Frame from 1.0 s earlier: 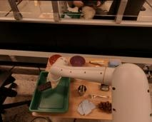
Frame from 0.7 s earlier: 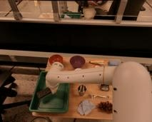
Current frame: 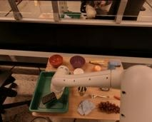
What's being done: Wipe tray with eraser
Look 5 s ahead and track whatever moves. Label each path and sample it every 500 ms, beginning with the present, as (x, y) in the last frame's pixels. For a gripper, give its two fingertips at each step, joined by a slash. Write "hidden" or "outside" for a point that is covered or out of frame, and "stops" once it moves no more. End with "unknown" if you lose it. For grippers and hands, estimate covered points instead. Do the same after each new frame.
black eraser: (50, 98) (52, 98) (54, 93) (55, 88) (55, 84) (52, 82) (49, 86) (48, 91) (49, 97) (50, 101) (54, 102)
robot's right gripper: (54, 94)/(53, 93) (58, 95)/(57, 94) (59, 90)/(58, 89) (61, 84)/(60, 83) (61, 80)/(60, 79) (56, 79)/(55, 79) (53, 82)/(52, 81) (53, 88)/(52, 87) (53, 93)/(53, 92) (55, 97)/(54, 96) (58, 98)/(57, 97)

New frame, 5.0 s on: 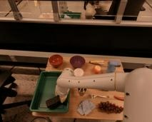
black eraser: (54, 102) (57, 96) (57, 88) (56, 84) (54, 84) (51, 86) (47, 89) (46, 92) (50, 95) (50, 92) (50, 89)
robot's right gripper: (58, 98)/(57, 97) (61, 92)/(61, 91) (62, 84)/(61, 83) (60, 81)/(59, 80) (59, 81)/(58, 80) (54, 80)/(53, 79) (46, 83)/(45, 82) (52, 91)/(52, 90) (55, 92)/(54, 91) (55, 88)/(55, 87) (56, 84)/(54, 83)

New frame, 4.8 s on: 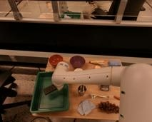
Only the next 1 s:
robot's right gripper: (56, 86)/(55, 85) (56, 86)/(52, 80) (59, 89)/(51, 76)

